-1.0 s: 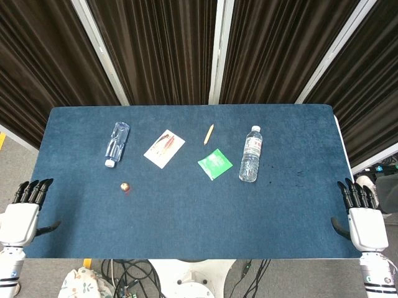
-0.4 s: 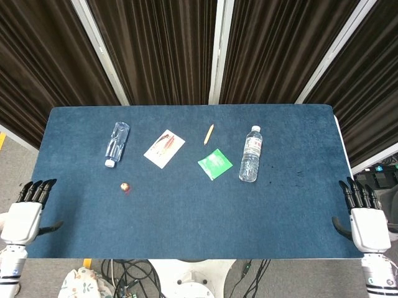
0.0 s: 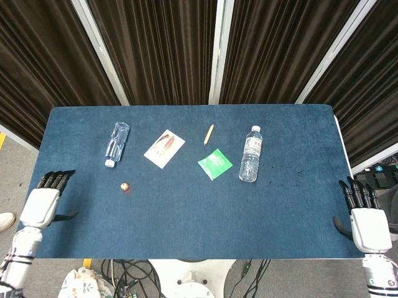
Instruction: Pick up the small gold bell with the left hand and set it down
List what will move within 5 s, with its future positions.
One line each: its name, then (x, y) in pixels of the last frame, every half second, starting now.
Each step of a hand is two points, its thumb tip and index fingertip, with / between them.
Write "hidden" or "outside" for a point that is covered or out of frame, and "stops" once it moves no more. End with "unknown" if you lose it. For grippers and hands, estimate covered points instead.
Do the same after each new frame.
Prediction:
small gold bell: (125, 187) (125, 187) (125, 187) (125, 187) (125, 187) (125, 187) (125, 187) (126, 187) (125, 184) (122, 179) (123, 182)
left robot hand: (78, 213)/(75, 171) (106, 196)/(110, 165) (118, 195)/(121, 173) (121, 191)/(122, 180) (122, 189)/(123, 183) (122, 188)/(124, 183) (123, 188)/(124, 184) (123, 188)/(124, 184) (120, 185)/(121, 181) (116, 180)/(117, 176) (118, 184)/(118, 180)

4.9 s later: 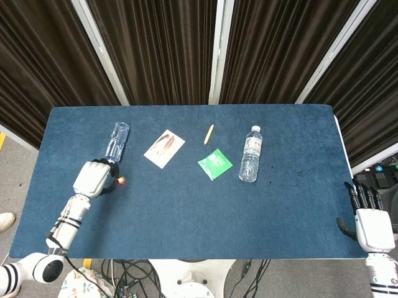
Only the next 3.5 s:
small gold bell: (121, 181) (131, 188) (123, 188) (126, 194) stops
left robot hand: (116, 182)/(117, 178) (124, 191)/(124, 187) (117, 189)/(117, 186) (120, 196)/(120, 191) (118, 193)/(119, 189) (122, 195)/(123, 191) stops

